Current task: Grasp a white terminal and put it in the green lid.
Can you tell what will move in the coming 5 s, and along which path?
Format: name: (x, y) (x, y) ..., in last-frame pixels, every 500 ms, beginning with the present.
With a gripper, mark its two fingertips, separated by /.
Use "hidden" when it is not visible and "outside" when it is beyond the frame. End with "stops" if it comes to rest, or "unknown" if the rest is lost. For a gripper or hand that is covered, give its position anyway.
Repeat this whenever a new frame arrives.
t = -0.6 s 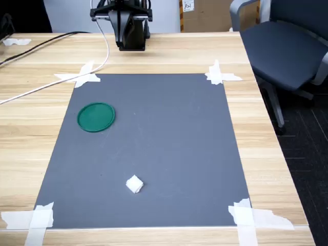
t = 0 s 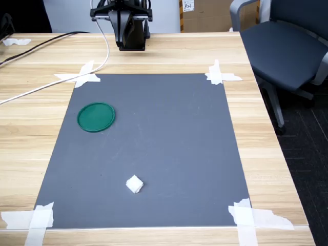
gripper: (122, 46)/(122, 46) (121, 44)/(121, 44) (113, 35)/(113, 35) (121, 54)/(121, 54) (121, 58)/(107, 62) (112, 89)/(73, 98) (118, 119)/(84, 138) (141, 145)/(114, 167) (144, 162)/(120, 183) (143, 169)/(122, 188) (139, 174)/(128, 184)

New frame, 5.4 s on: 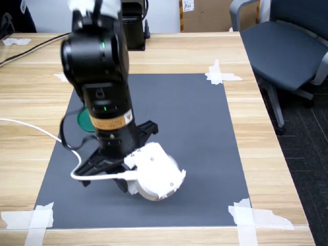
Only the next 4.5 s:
white terminal block: (135, 186) (96, 145) (89, 121) (90, 101) (91, 104) (94, 108) (94, 115) stops
gripper: (137, 176)/(124, 186) (95, 141)/(77, 148) (105, 107)/(93, 114) (95, 93)/(83, 99) (93, 100)/(82, 106) (97, 103)/(85, 110) (95, 103)/(74, 111) (62, 51)/(62, 51) outside outside

